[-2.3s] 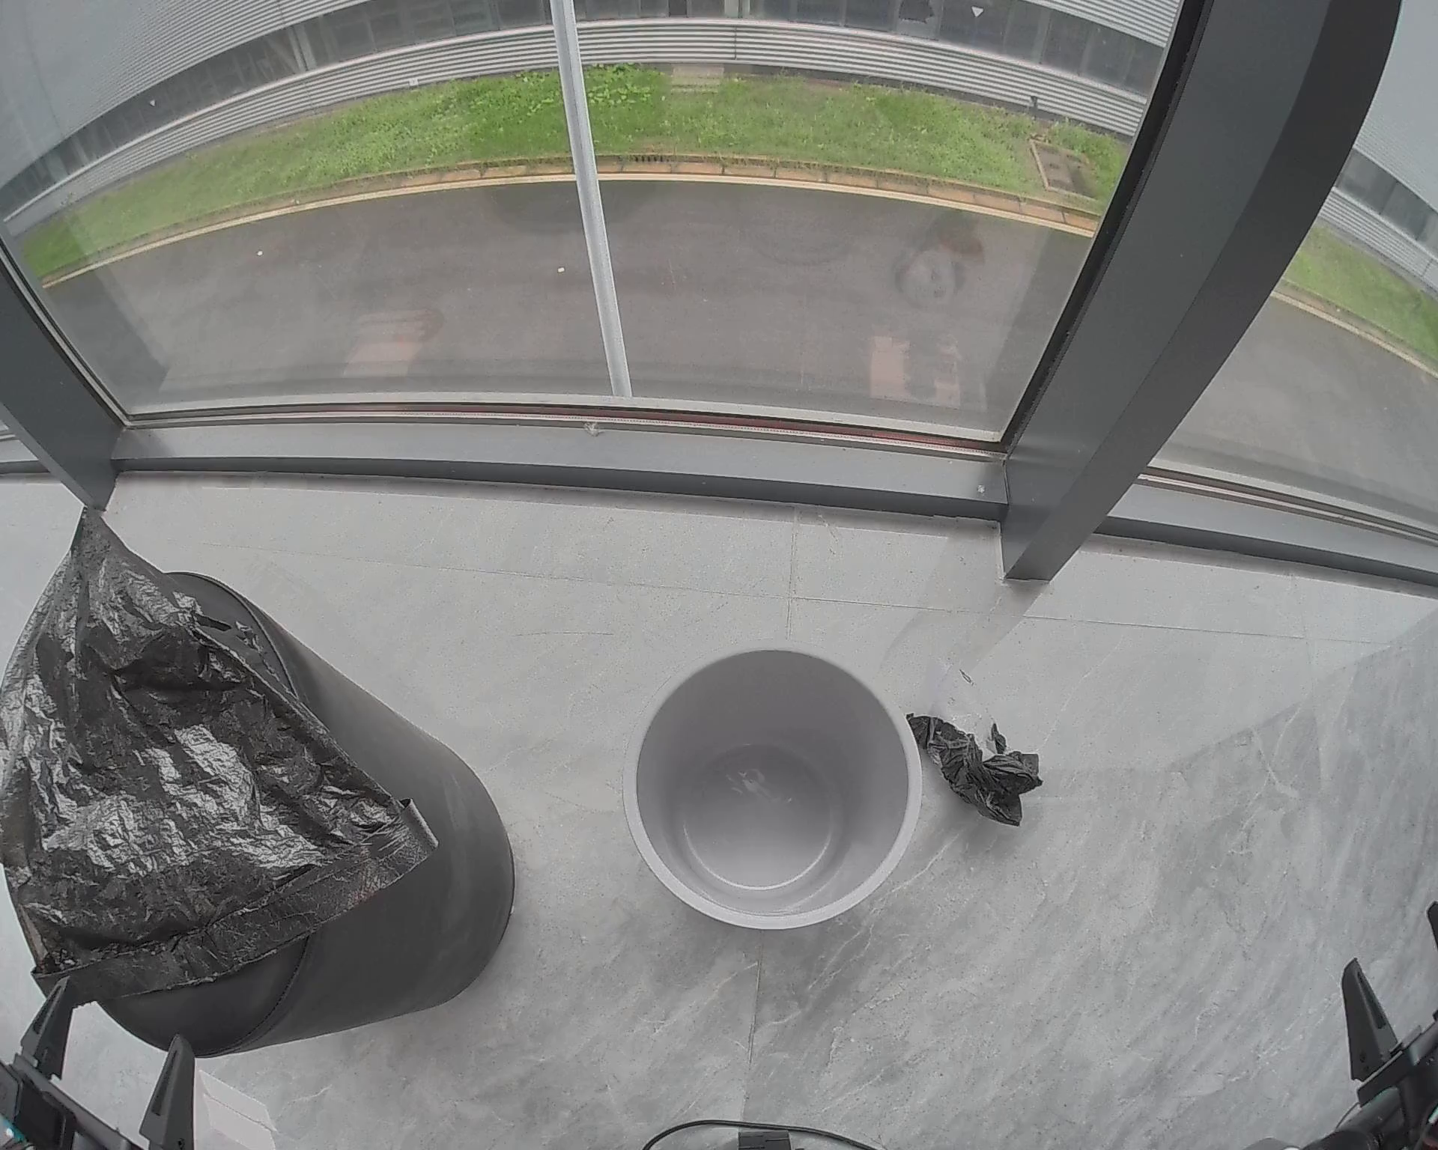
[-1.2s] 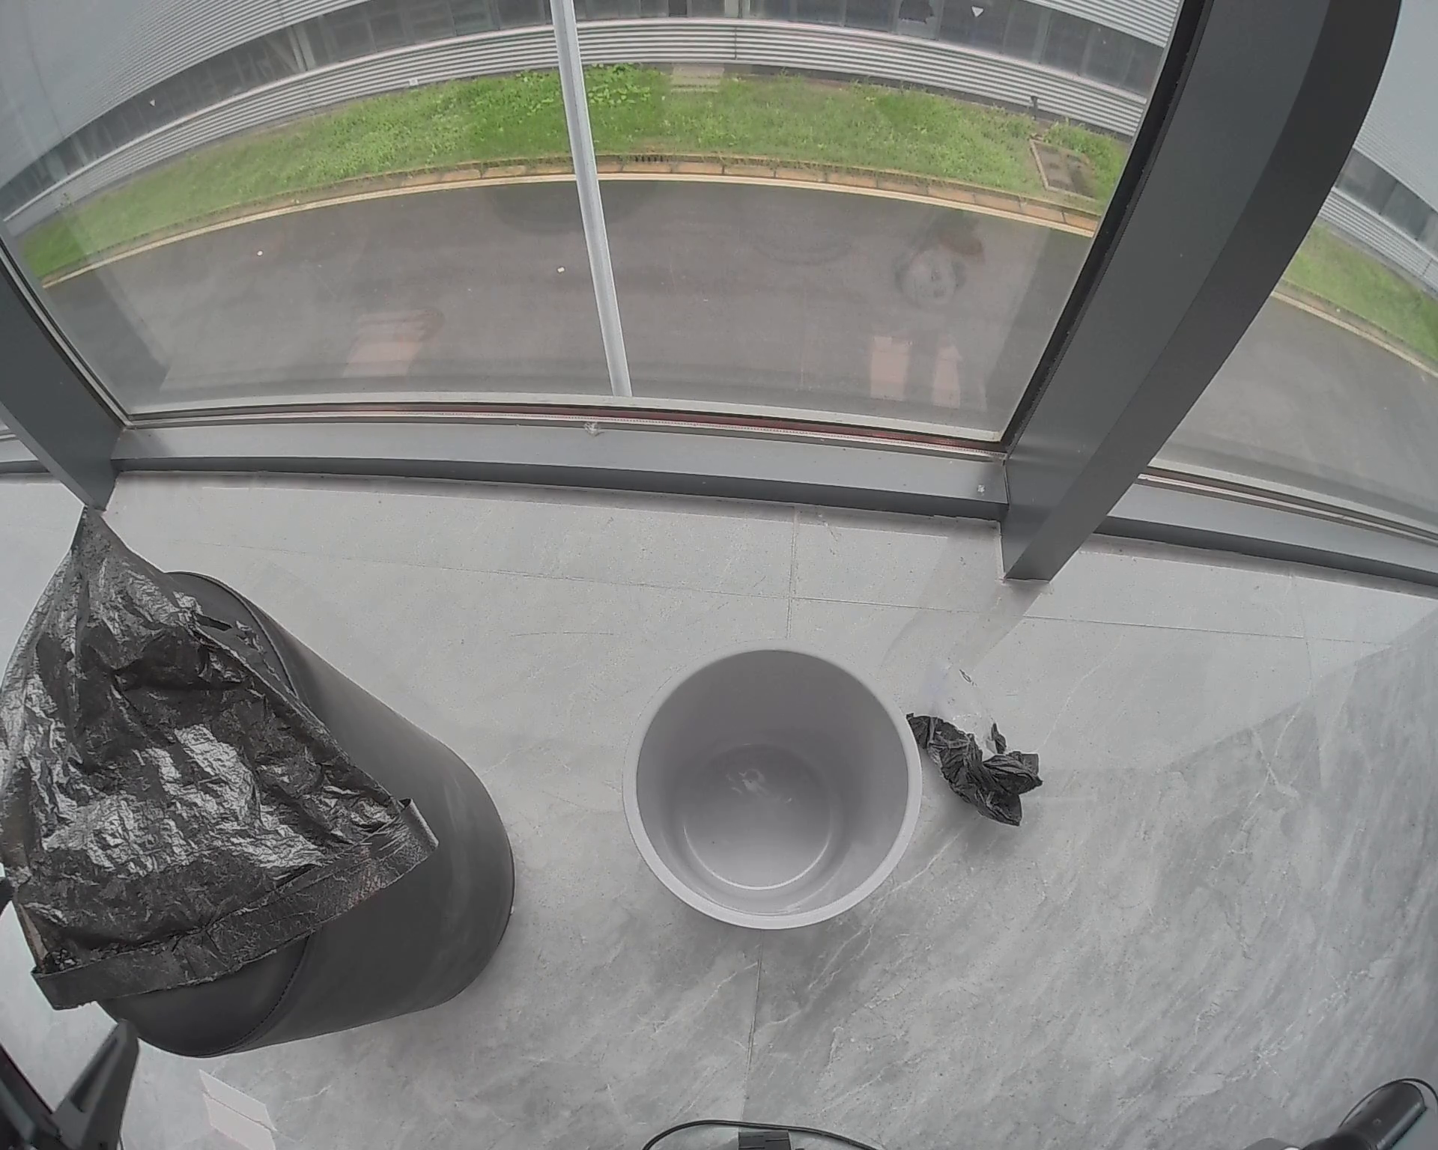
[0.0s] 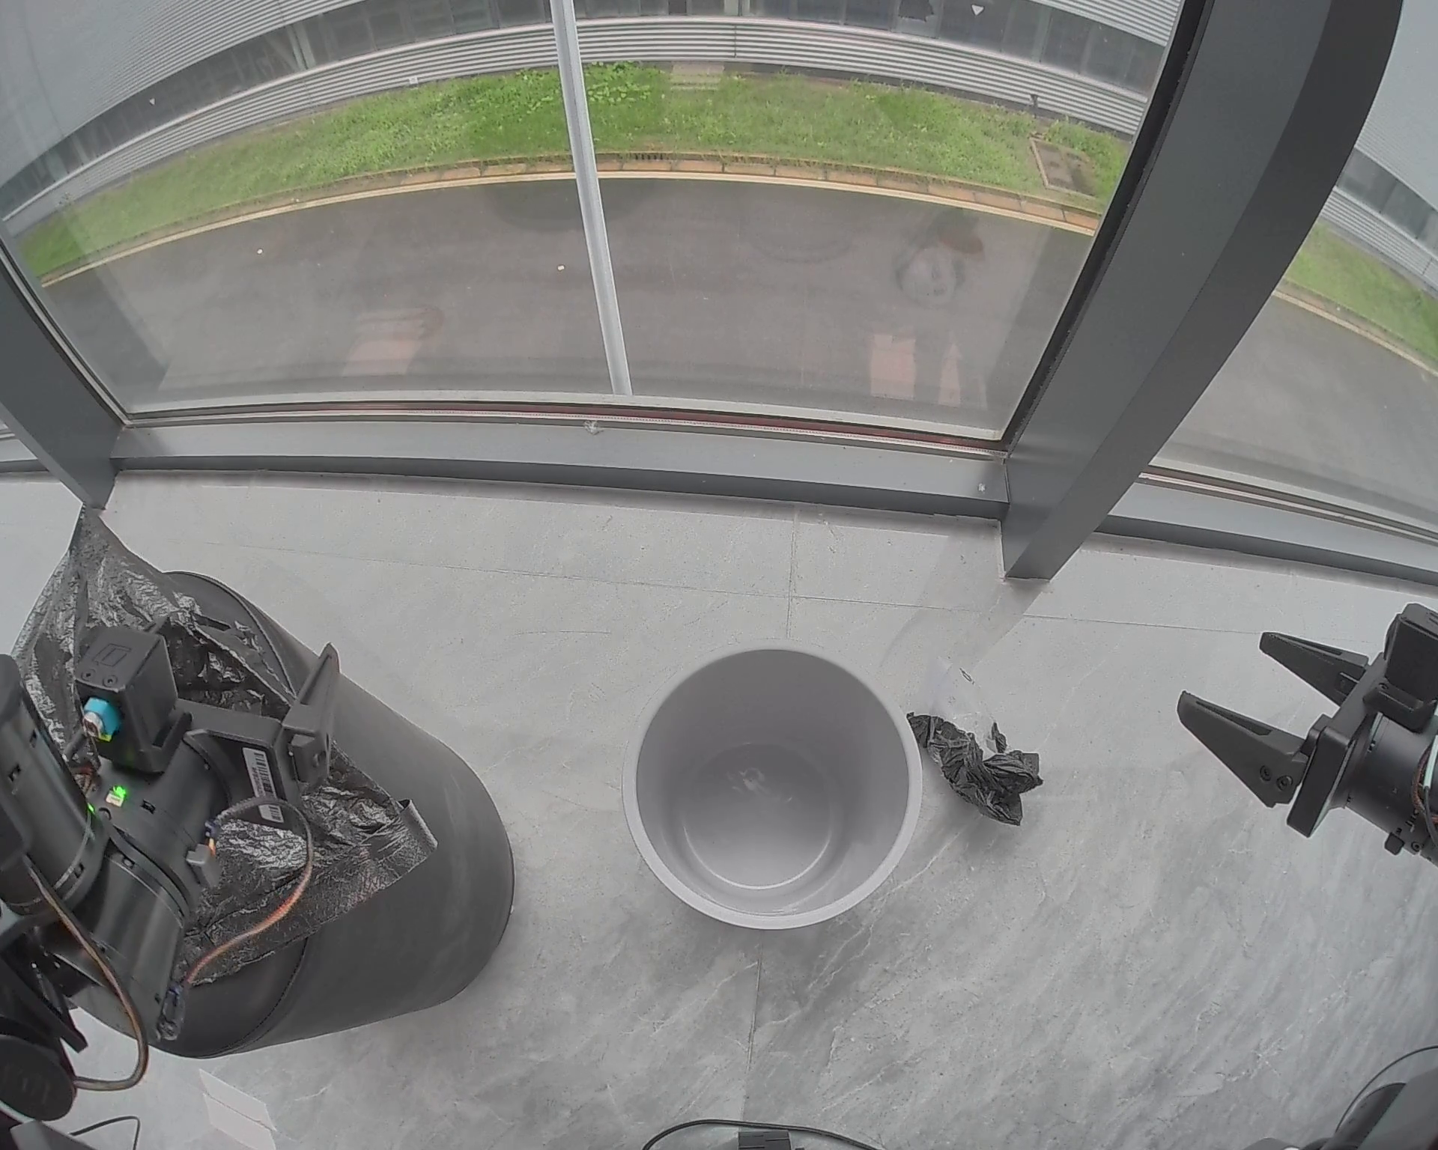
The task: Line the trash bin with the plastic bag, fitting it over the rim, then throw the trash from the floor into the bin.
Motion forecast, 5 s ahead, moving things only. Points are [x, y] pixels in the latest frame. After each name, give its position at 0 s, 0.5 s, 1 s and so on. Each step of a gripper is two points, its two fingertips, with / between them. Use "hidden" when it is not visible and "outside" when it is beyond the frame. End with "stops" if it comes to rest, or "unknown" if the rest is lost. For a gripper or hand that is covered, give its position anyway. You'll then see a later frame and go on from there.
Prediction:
black plastic bag: [180, 791] [180, 791] [180, 791] [180, 791] [180, 791] [180, 791] [180, 791] [178, 782] [174, 746] [184, 685] [210, 669]
robot's left gripper: [180, 630]/[335, 661] [194, 741]/[353, 837] [215, 842]/[346, 999] [269, 850]/[389, 1012] [295, 791]/[415, 944] [292, 759]/[413, 905] [308, 738]/[426, 878] [293, 714]/[413, 850] [334, 759]/[339, 765] [282, 543]/[289, 546] [245, 405]/[252, 404]
robot's right gripper: [1191, 700]/[1267, 643] [1167, 719]/[1247, 664] [1138, 745]/[1221, 691] [1128, 755]/[1212, 701] [1125, 758]/[1209, 705] [1120, 767]/[1205, 713] [1118, 769]/[1203, 716] [1118, 772]/[1202, 718] [1117, 773]/[1202, 719] [1120, 756]/[1205, 703] [1122, 751]/[1207, 697]

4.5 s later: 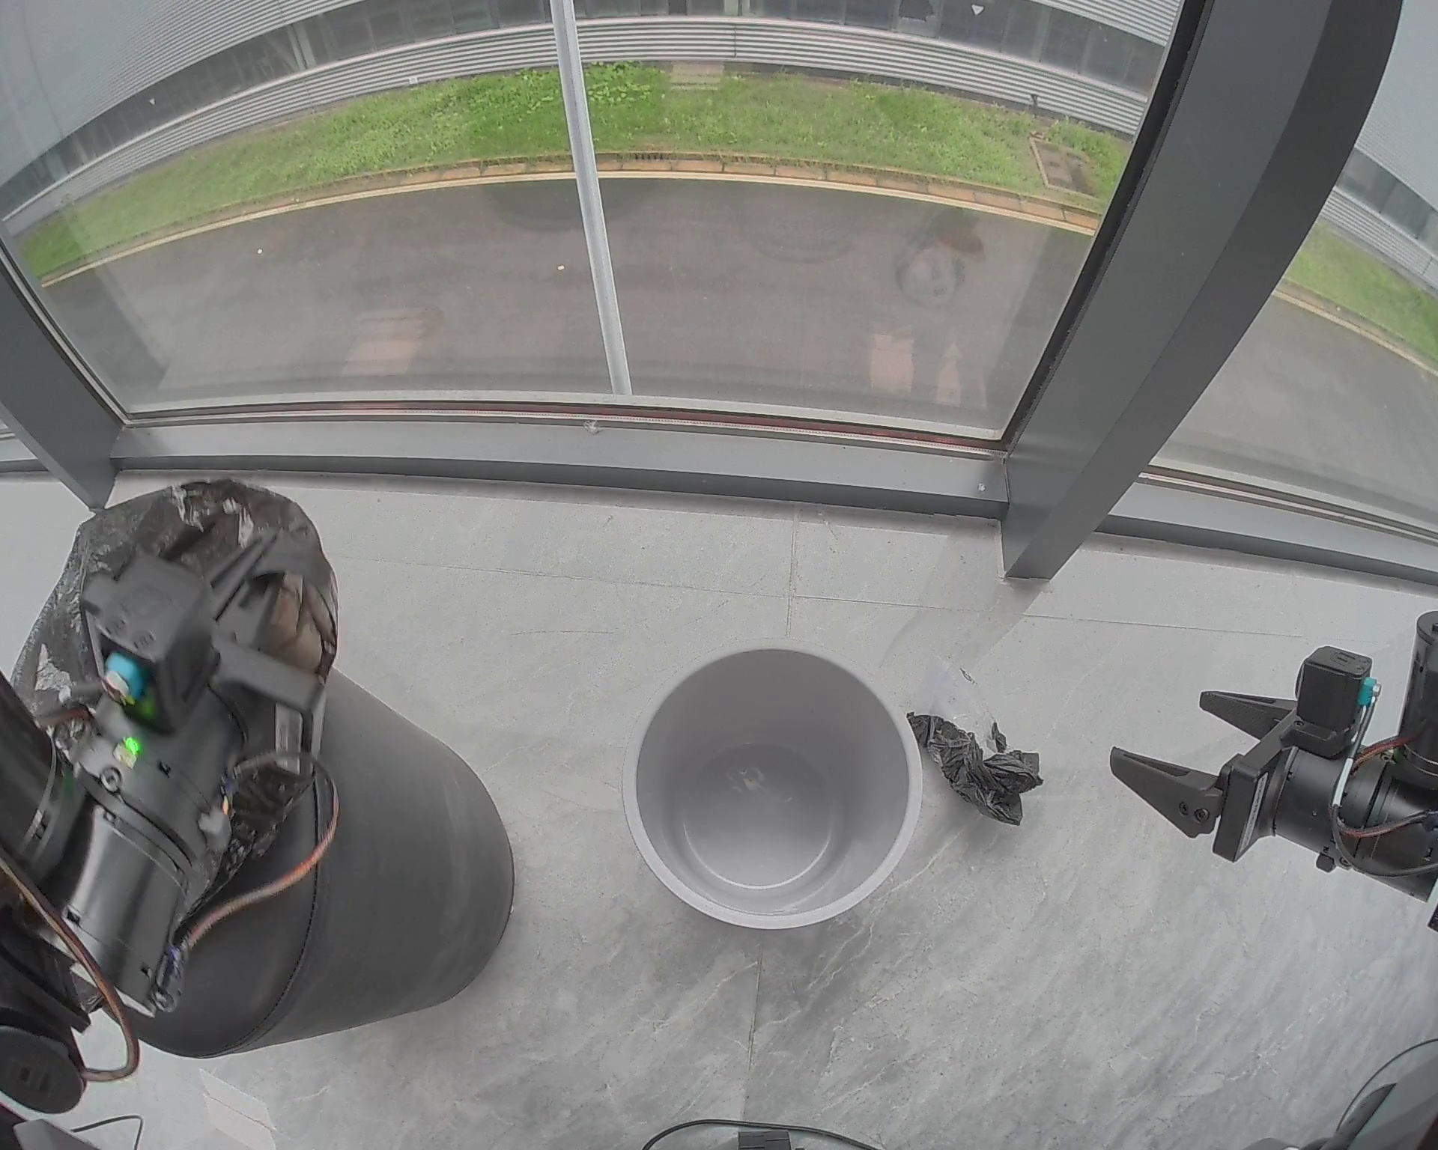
black plastic bag: [184, 685] [210, 669] [253, 629] [292, 579] [375, 522] [494, 457] [598, 394] [641, 350] [641, 368] [616, 345] [601, 338]
robot's left gripper: [282, 543]/[289, 546] [245, 405]/[252, 404] [304, 457]/[303, 450] [344, 364]/[341, 353] [453, 274]/[449, 261] [555, 148]/[553, 132] [574, 118]/[572, 102] [577, 86]/[575, 71] [639, 92]/[638, 76] [595, 53]/[593, 36] [591, 52]/[590, 35]
robot's right gripper: [1120, 756]/[1205, 703] [1122, 751]/[1207, 697] [1106, 754]/[1191, 695] [940, 713]/[1047, 644] [805, 777]/[943, 684] [746, 863]/[896, 745] [702, 925]/[854, 800] [682, 938]/[831, 825] [604, 798]/[764, 728] [557, 754]/[710, 689] [571, 741]/[722, 679]

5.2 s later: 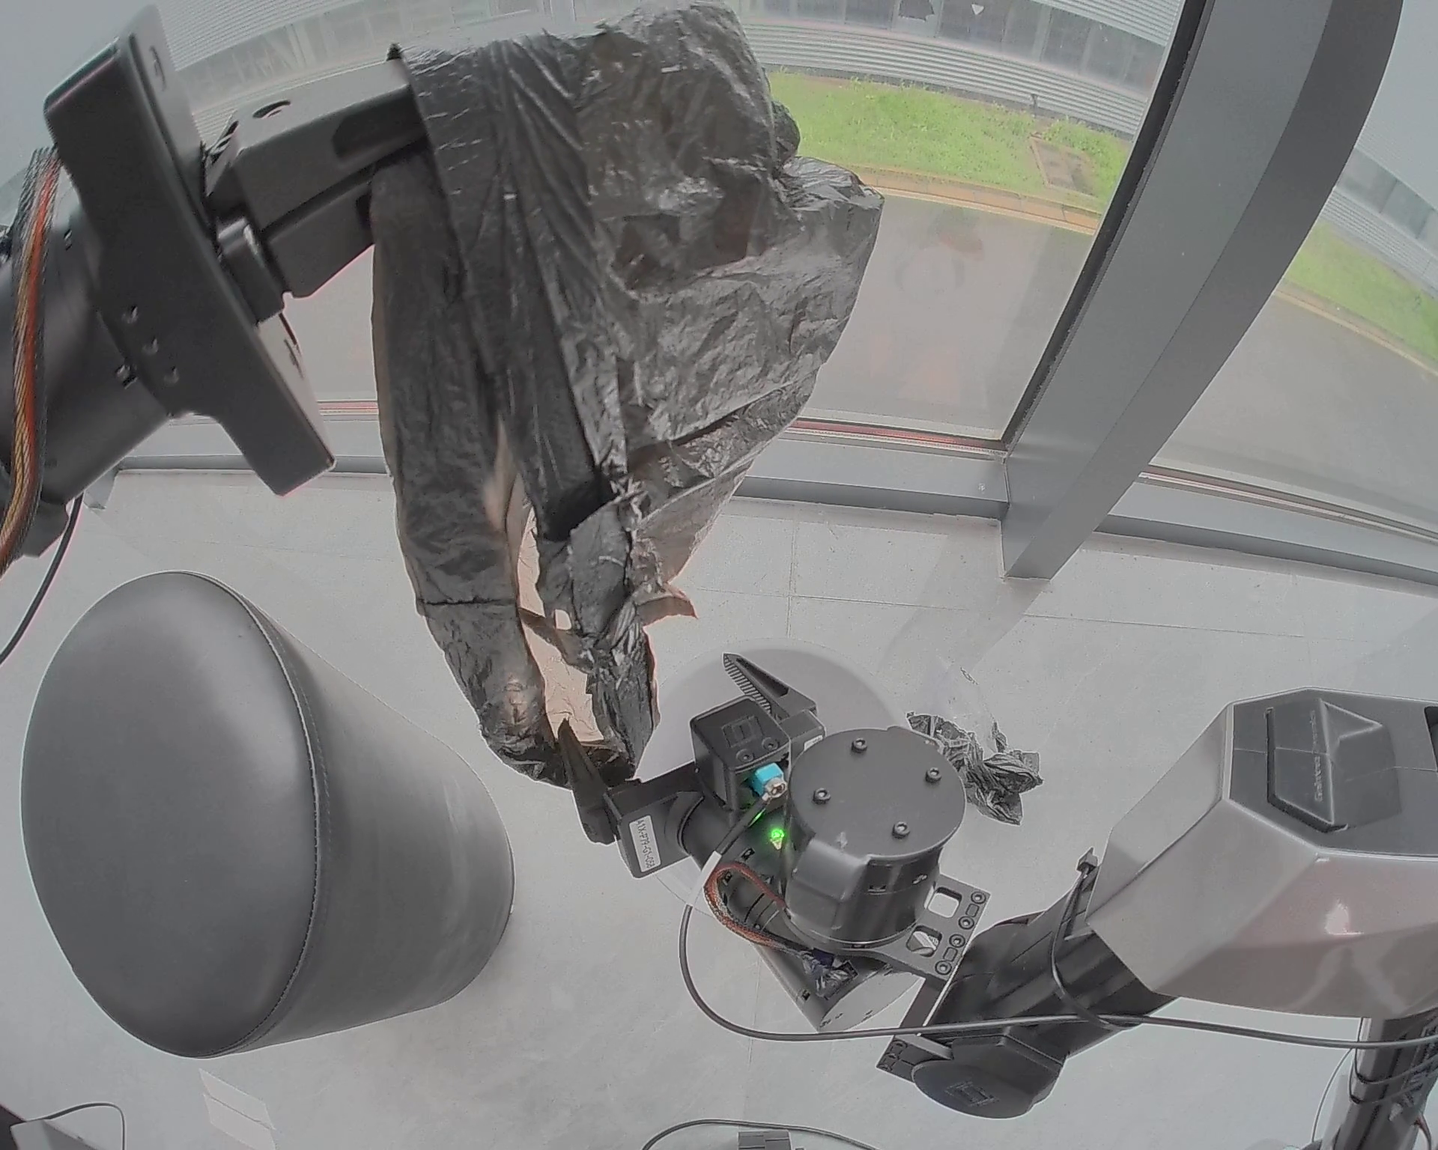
black plastic bag: [598, 341] [610, 337] [621, 332] [648, 388] [695, 525] [742, 663] [780, 773] [793, 836] [773, 864] [760, 827] [746, 799]
robot's left gripper: [597, 67]/[596, 50] [599, 74]/[597, 57] [599, 76]/[597, 59] [595, 131]/[594, 114] [569, 309]/[570, 297] [575, 559]/[577, 551] [604, 711]/[607, 706] [596, 771]/[599, 766] [578, 850]/[581, 846] [590, 816]/[593, 812] [606, 778]/[609, 774]
robot's right gripper: [572, 726]/[726, 665] [588, 714]/[741, 655] [642, 684]/[711, 659] [702, 702]/[708, 699] [824, 771]/[829, 767] [934, 825]/[938, 821] [955, 832]/[958, 829] [976, 898]/[979, 895] [933, 931]/[936, 929] [890, 875]/[893, 873] [860, 861]/[863, 860]

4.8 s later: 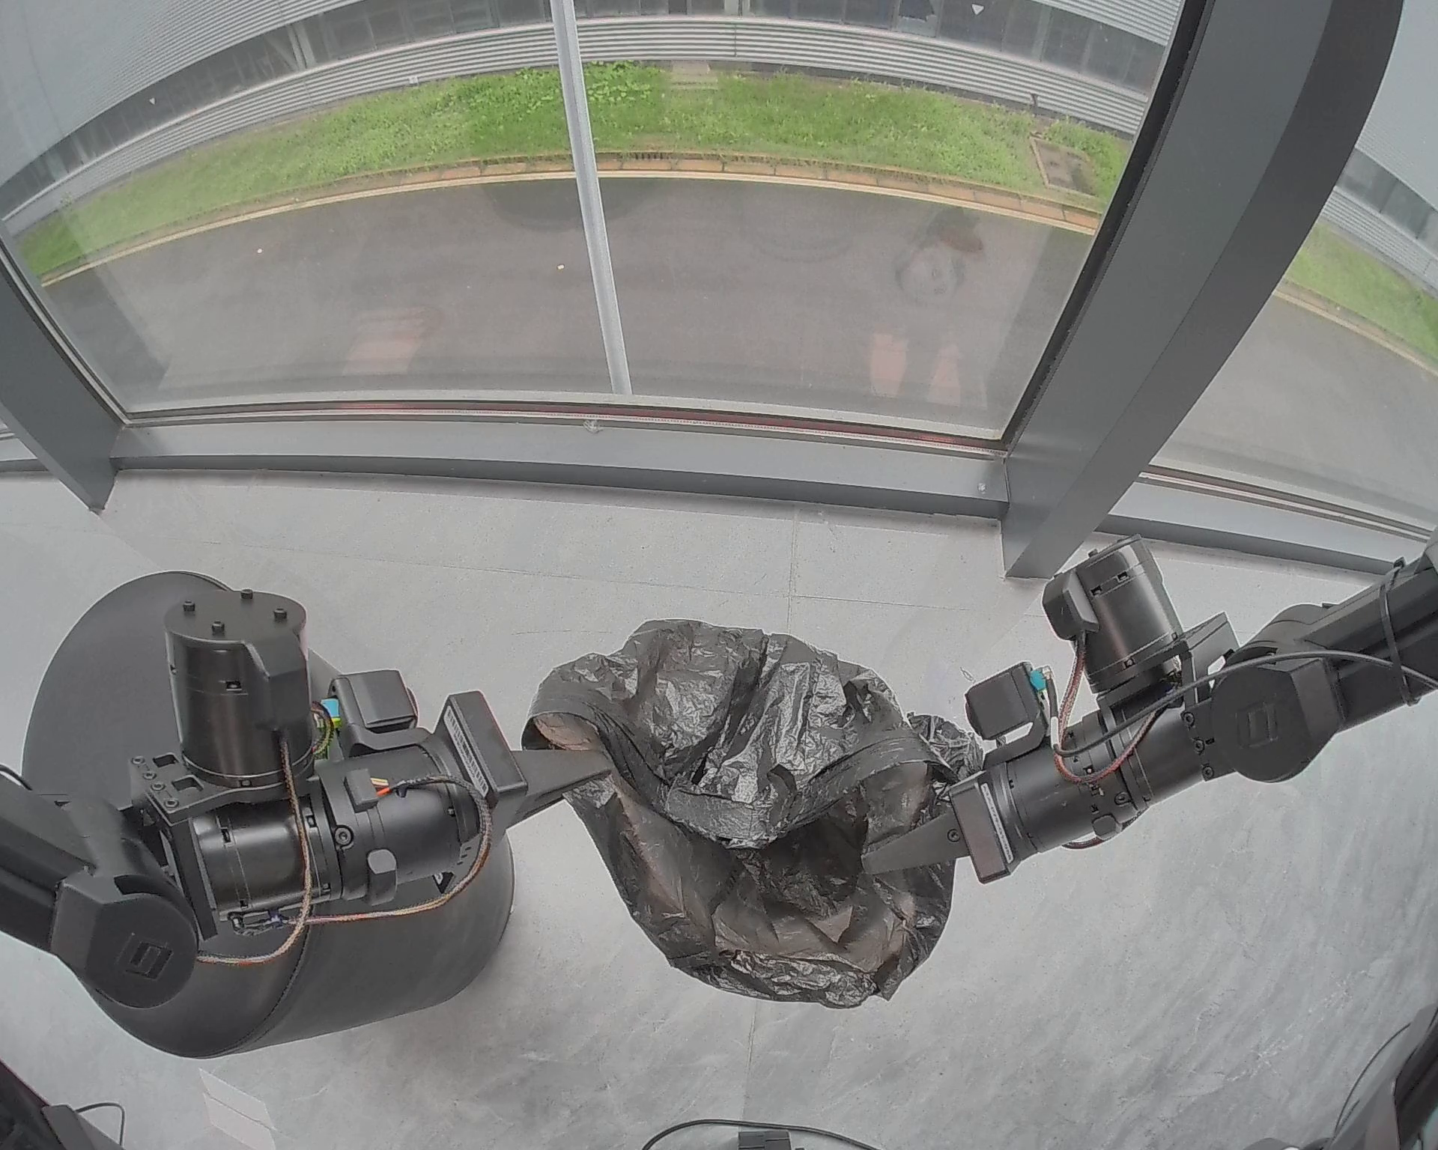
black plastic bag: [753, 804] [736, 792] [727, 779] [741, 771] [752, 785] [762, 798] [770, 805] stops
robot's left gripper: [607, 773]/[610, 769] [595, 752]/[598, 748] [593, 714]/[596, 710] [623, 701]/[626, 696] [646, 741]/[649, 737] [645, 782]/[648, 778] [651, 803]/[654, 799] [655, 812]/[658, 808] [655, 828]/[658, 825] stops
robot's right gripper: [871, 863]/[874, 861] [836, 840]/[839, 839] [827, 830]/[830, 828] [858, 799]/[861, 798] [870, 811]/[873, 810] [873, 832]/[876, 831] [880, 847]/[882, 845] [898, 841]/[900, 840] [917, 828]/[920, 827] [933, 820]/[935, 819] [943, 814]/[946, 813]

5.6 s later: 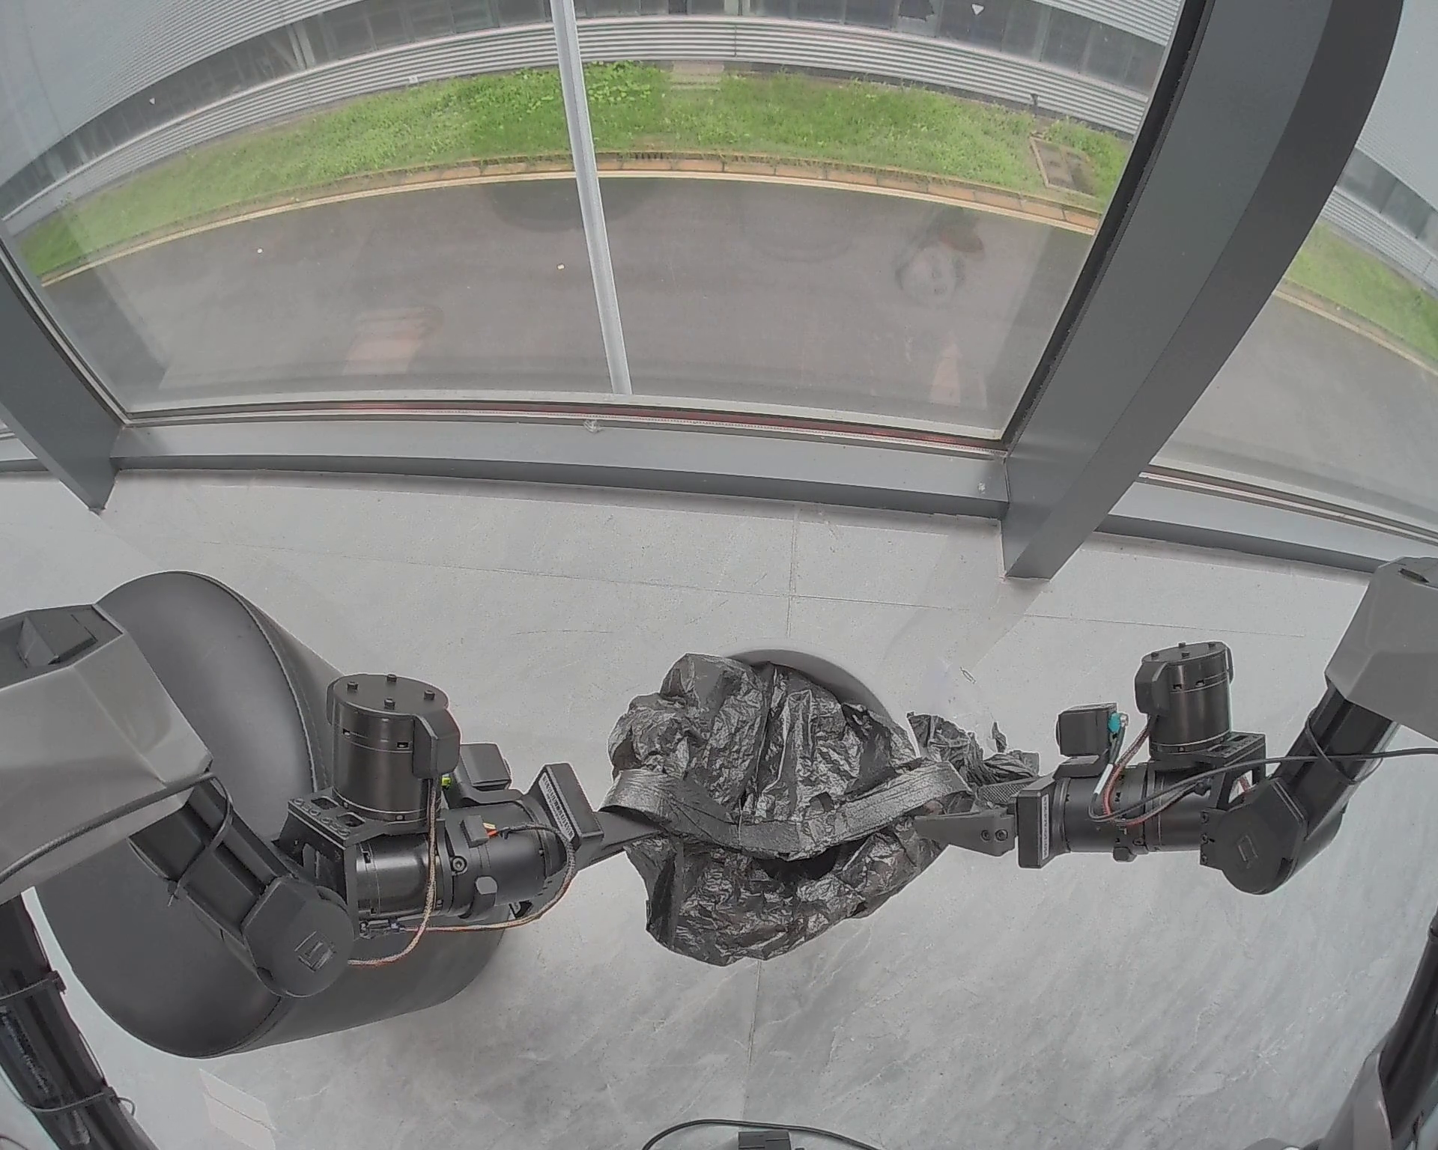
black plastic bag: [771, 806] [769, 806] [768, 806] [768, 806] [768, 806] [762, 805] [761, 798] [768, 787] [774, 777] stops
robot's left gripper: [655, 834]/[658, 830] [654, 824]/[657, 820] [654, 825]/[657, 821] [654, 825]/[657, 822] [654, 825]/[657, 822] [649, 820]/[652, 817] [591, 773]/[595, 771] [601, 760]/[606, 759] [607, 753]/[612, 752] [639, 808]/[644, 808] [604, 823]/[689, 832]
robot's right gripper: [923, 825]/[985, 795] [846, 796]/[950, 746] [724, 862]/[831, 782] [724, 866]/[825, 793] [763, 828]/[807, 797] [806, 774]/[810, 771] [823, 712]/[828, 709] [853, 649]/[858, 646] [850, 645]/[855, 643] stops

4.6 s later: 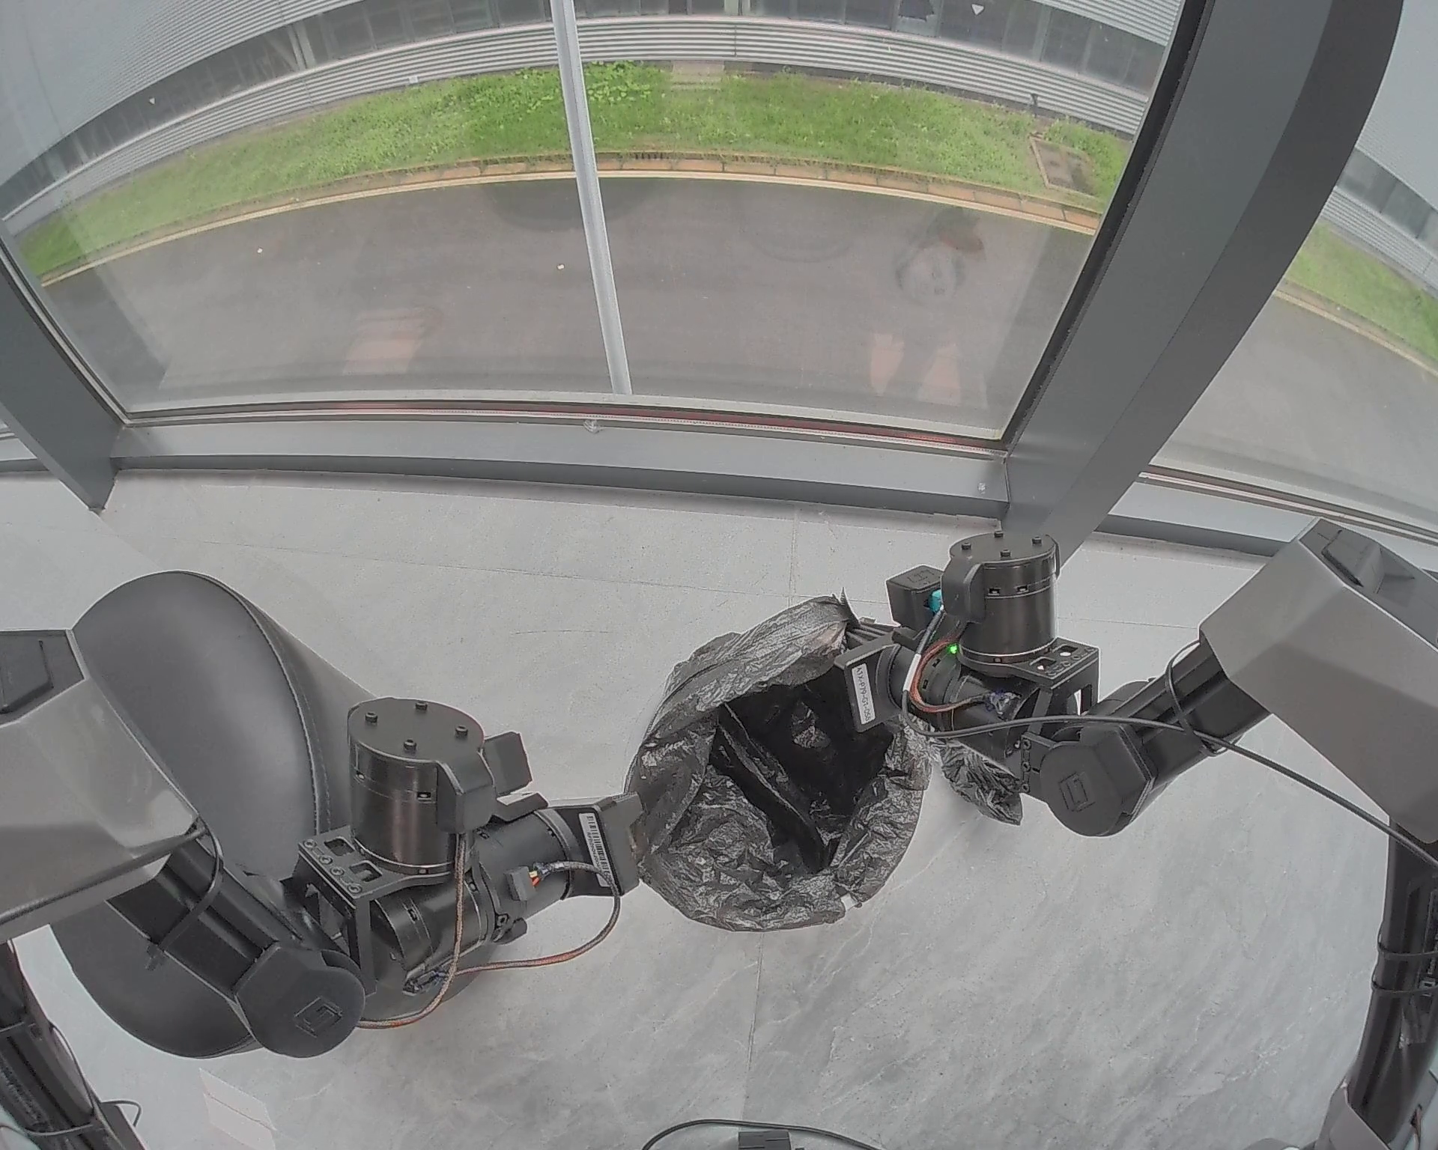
black plastic bag: [775, 770] [775, 770] [775, 770] [777, 766] [778, 762] [779, 758] [775, 755] [773, 752] [755, 750] [749, 751] [743, 752]
gray round trash bin: [773, 788] [773, 788] [773, 788] [775, 787] [776, 785] [777, 783] [775, 782] [773, 779] [753, 766] [747, 760] [741, 754]
robot's left gripper: [636, 808]/[641, 808] [586, 820]/[704, 841] [527, 697]/[651, 750] [522, 709]/[647, 759] [559, 723]/[678, 772] [533, 687]/[651, 722] [517, 686]/[634, 719] [519, 691]/[635, 723] [514, 696]/[625, 726] [503, 691]/[615, 717] [518, 711]/[633, 734]
robot's right gripper: [850, 634]/[855, 632] [851, 635]/[856, 633] [851, 634]/[856, 632] [850, 627]/[855, 625] [853, 616]/[857, 614] [851, 609]/[856, 607] [843, 599]/[848, 598] [828, 589]/[832, 587] [828, 591]/[832, 589] [826, 600]/[830, 598] [807, 625]/[811, 623]

